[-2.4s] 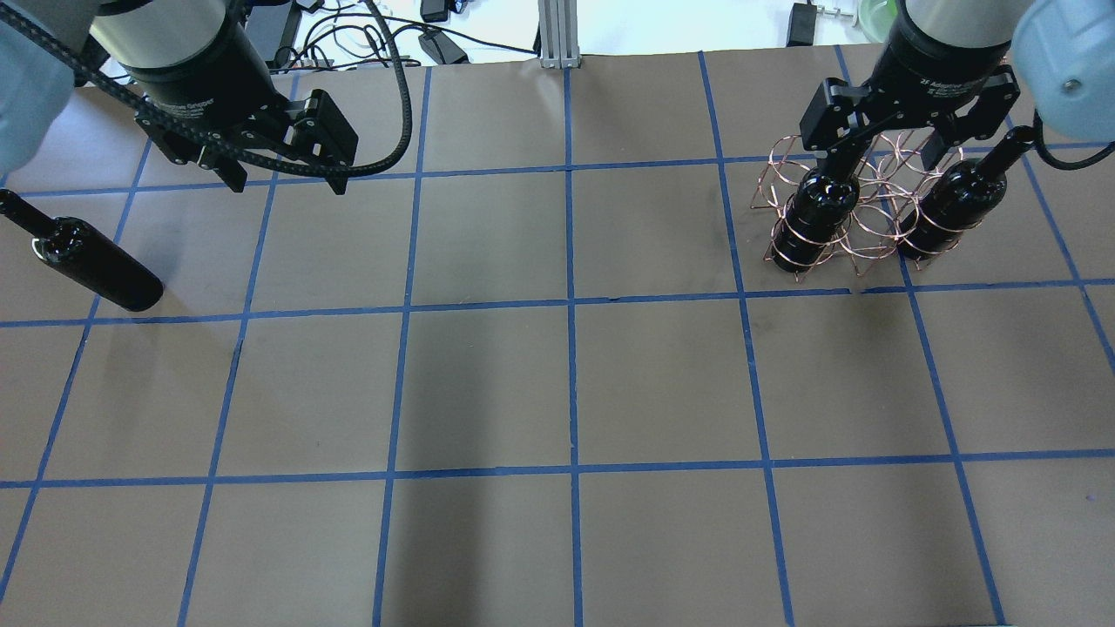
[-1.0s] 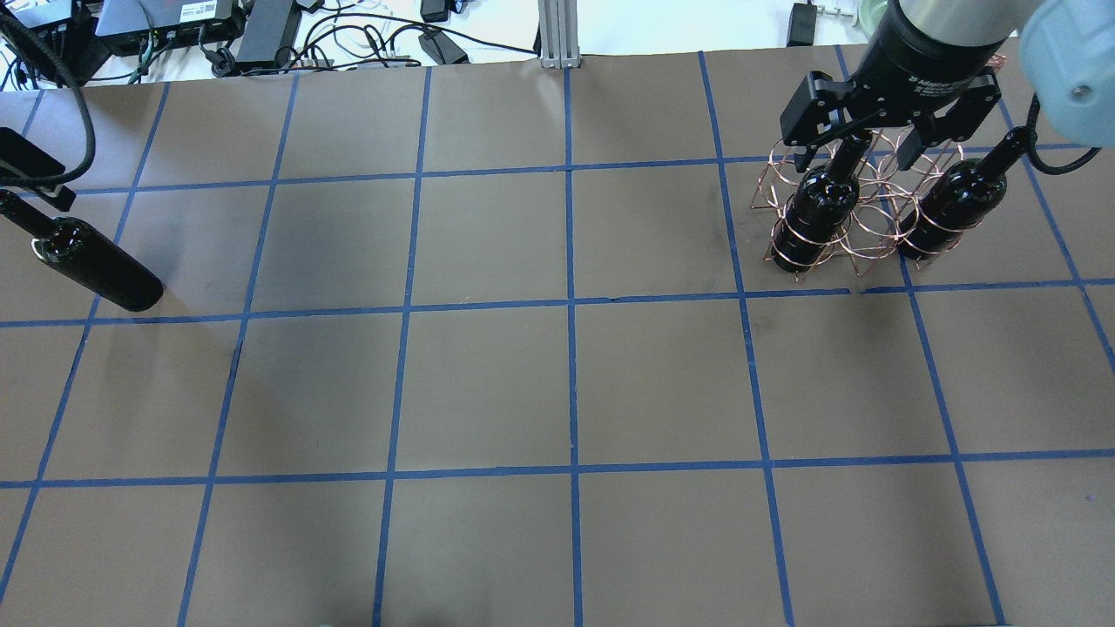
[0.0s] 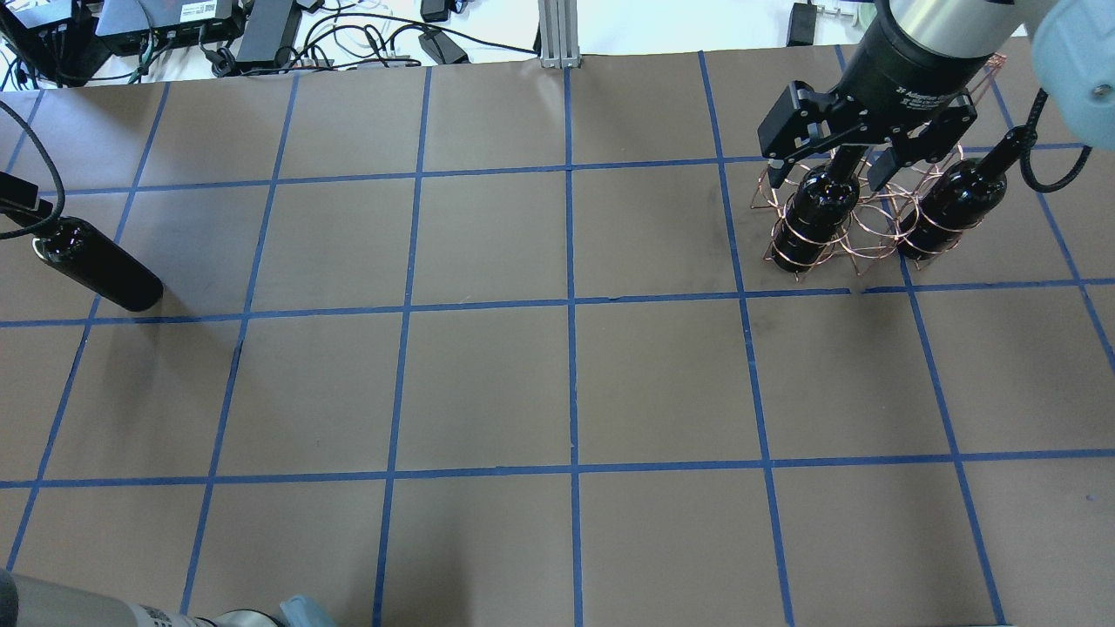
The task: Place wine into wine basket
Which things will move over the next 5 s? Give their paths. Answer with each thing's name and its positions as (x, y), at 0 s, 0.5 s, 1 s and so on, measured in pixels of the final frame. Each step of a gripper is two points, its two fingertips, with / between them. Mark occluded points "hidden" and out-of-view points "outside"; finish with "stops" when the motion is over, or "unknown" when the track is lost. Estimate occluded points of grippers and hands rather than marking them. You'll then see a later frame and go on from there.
dark wine bottle: (89, 258) (89, 258) (89, 258) (89, 258) (89, 258) (92, 259) (149, 263) (258, 290) (353, 327) (389, 356) (415, 383)
robot's left gripper: outside/(42, 209) outside/(58, 208) (5, 210)/(56, 212) (11, 210)/(53, 211) (12, 211)/(47, 212) (21, 212)/(44, 212) (70, 206)/(94, 206) (193, 229)/(220, 228) (300, 270)/(331, 265) (351, 313)/(380, 302) (375, 344)/(403, 331)
robot's right gripper: (774, 180)/(867, 183) (777, 181)/(870, 183) (780, 182)/(872, 181) (784, 183)/(876, 181) (789, 184)/(882, 181) (791, 185)/(884, 181) (792, 187)/(885, 182) (798, 189)/(891, 183) stops

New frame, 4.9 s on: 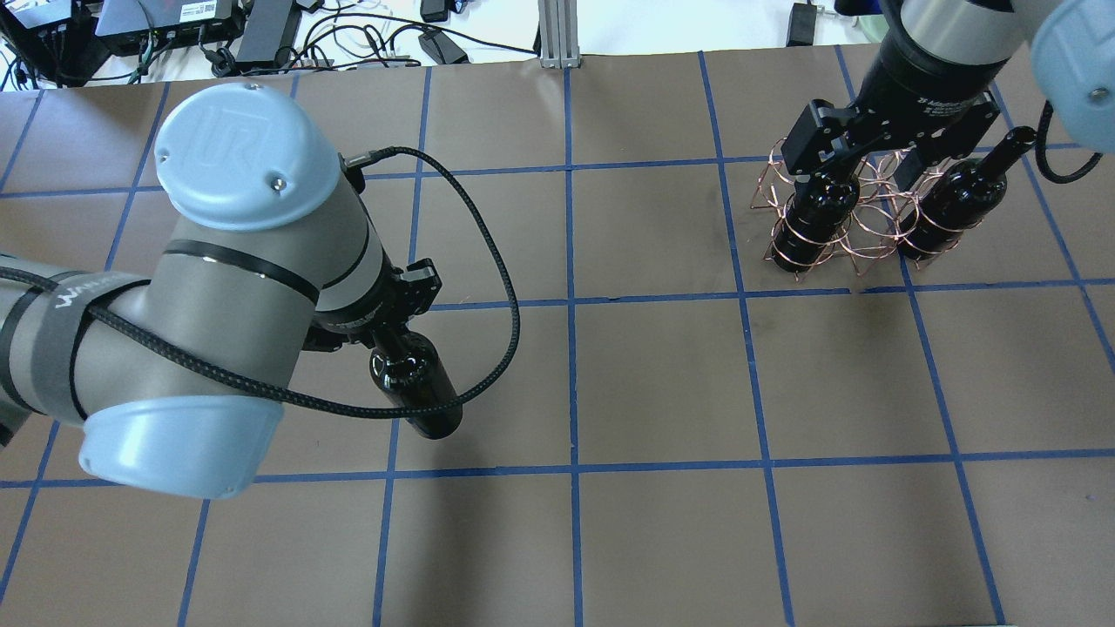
dark wine bottle: (411, 378) (426, 396) (430, 401) (418, 403) (421, 405) (422, 407) (419, 411) (417, 415) (420, 417) (421, 423) (421, 428)
robot's left gripper: (372, 336)/(400, 323) (392, 360)/(419, 345) (399, 365)/(425, 350) (386, 367)/(413, 353) (388, 369)/(415, 355) (389, 372)/(415, 357) (388, 374)/(414, 360) (386, 379)/(412, 364) (389, 379)/(415, 364) stops

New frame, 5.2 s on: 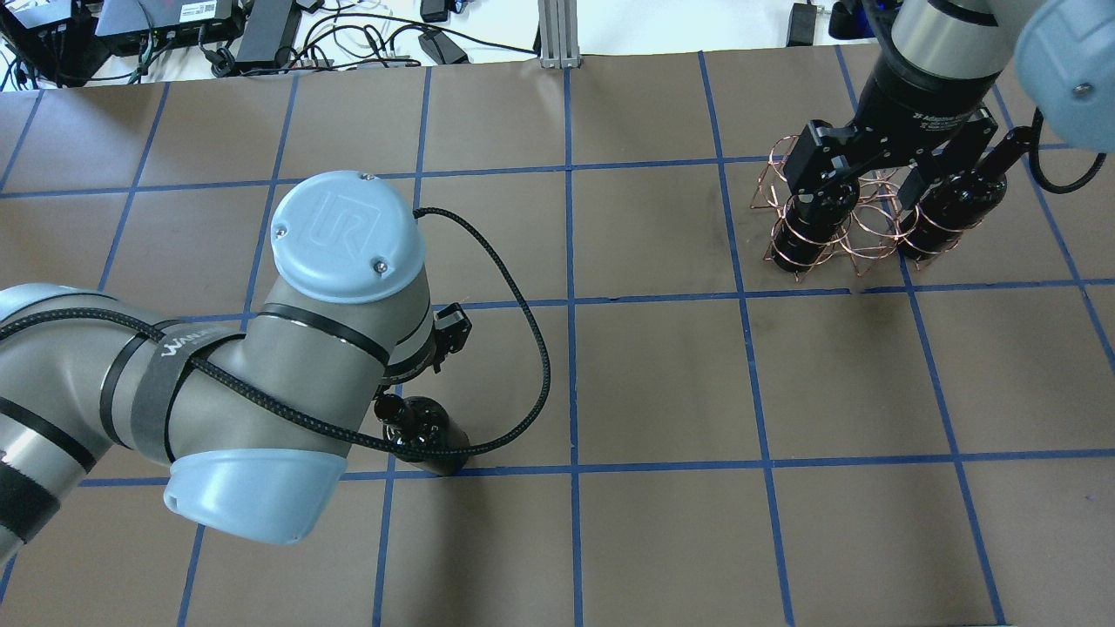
robot's left gripper: (391, 388)/(426, 368) (377, 395)/(435, 362) (343, 340)/(418, 302) (158, 235)/(262, 208) (25, 201)/(123, 166) outside/(15, 201) outside outside outside stops
robot's right gripper: (807, 213)/(900, 203) (817, 214)/(911, 203) (822, 213)/(917, 199) (816, 208)/(912, 191) (676, 210)/(770, 198) (471, 257)/(563, 250) (388, 317)/(480, 316) (355, 355)/(442, 356) (360, 375)/(440, 377) (367, 383)/(435, 388) (376, 390)/(424, 393)

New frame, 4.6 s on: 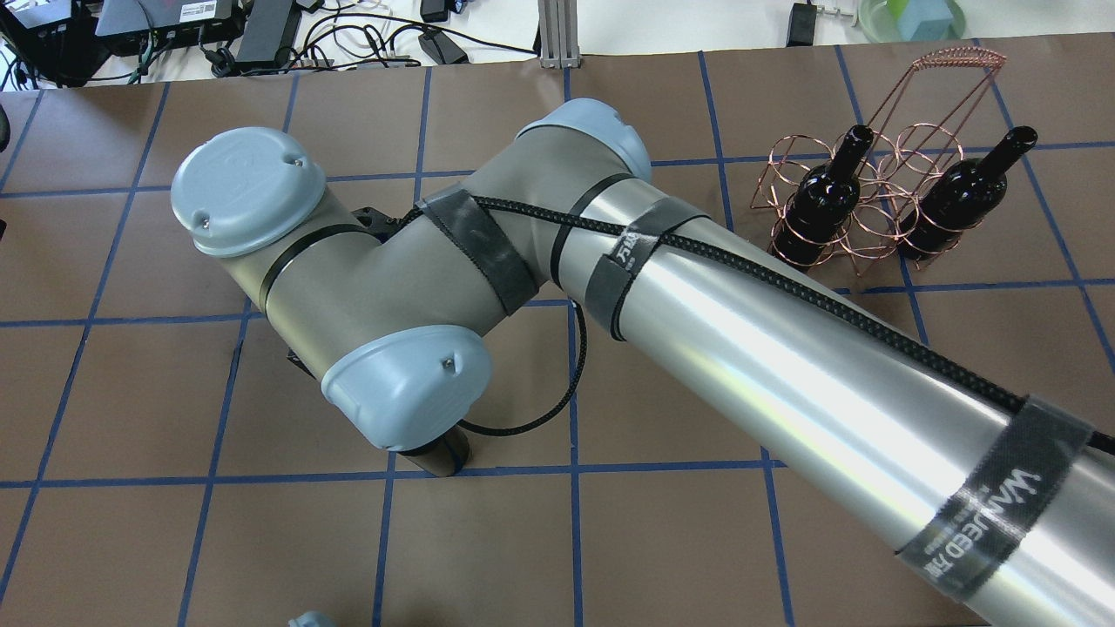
dark wine bottle: (422, 430) (420, 430) (420, 430) (420, 430) (420, 430) (420, 430) (420, 430) (420, 430) (416, 430) (481, 391) (587, 329)
robot's right gripper: (371, 385)/(432, 389) (377, 391)/(419, 394) (395, 394)/(395, 394) (379, 396)/(403, 398) (351, 386)/(430, 392) (348, 389)/(432, 396) (349, 396)/(432, 403) (350, 401)/(429, 408) (377, 408)/(407, 410) (382, 396)/(411, 398) (489, 314)/(523, 314)

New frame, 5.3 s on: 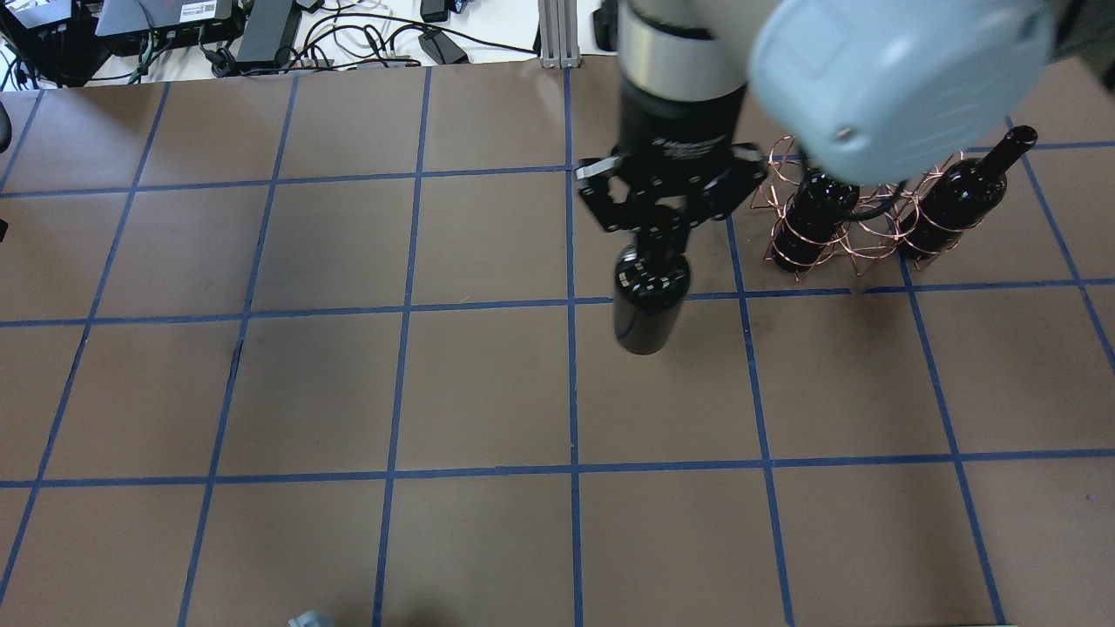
dark wine bottle: (652, 291) (857, 244) (1006, 213) (981, 176) (962, 145) (950, 136) (943, 156) (937, 173) (931, 179) (918, 186) (907, 193)
dark wine bottle: (819, 206) (819, 206) (819, 206) (819, 206) (830, 213) (838, 221) stops
robot's right gripper: (632, 252)/(667, 249) (877, 196)/(916, 188) (1052, 156)/(1089, 144) (1044, 118)/(1076, 105) (1009, 86)/(1039, 74) (993, 84)/(1021, 71) (983, 105)/(1009, 93) (979, 116)/(1006, 105) (971, 124)/(996, 113) (951, 132)/(975, 122) (936, 137)/(959, 127)

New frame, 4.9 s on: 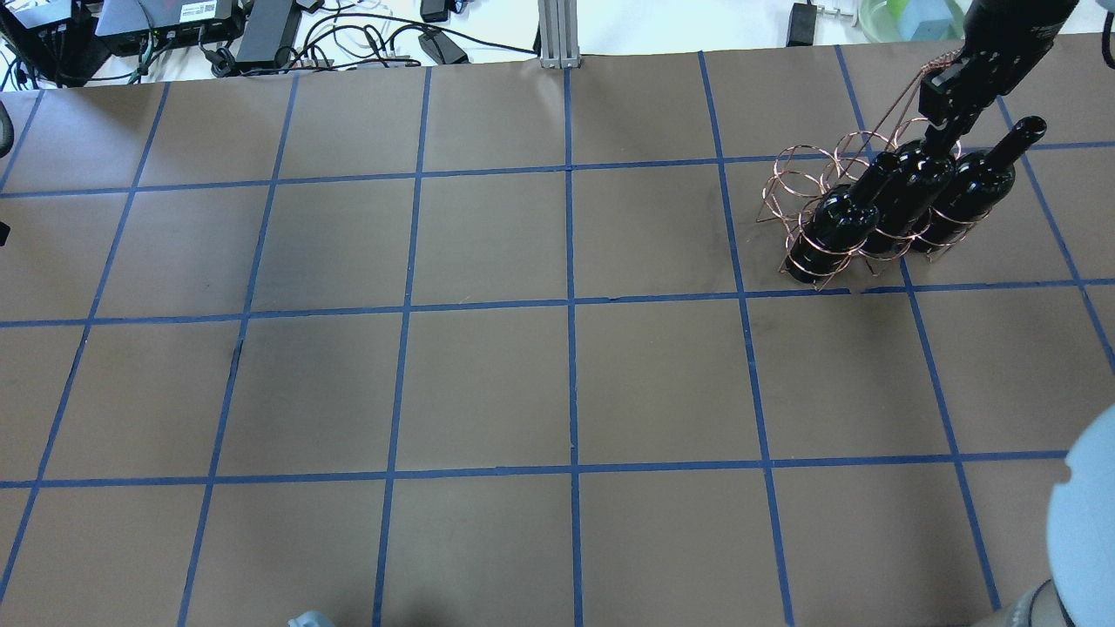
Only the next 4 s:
robot's left gripper: outside outside outside outside outside outside/(37, 217) (120, 197)/(220, 187) (239, 226)/(336, 208) (237, 228)/(334, 211)
robot's right gripper: (938, 136)/(961, 126) (929, 144)/(951, 134) (924, 157)/(946, 147) (943, 143)/(1004, 116) (912, 121)/(997, 110) (956, 113)/(1061, 104) (929, 131)/(1042, 134) (777, 147)/(884, 147) (749, 154)/(854, 154)

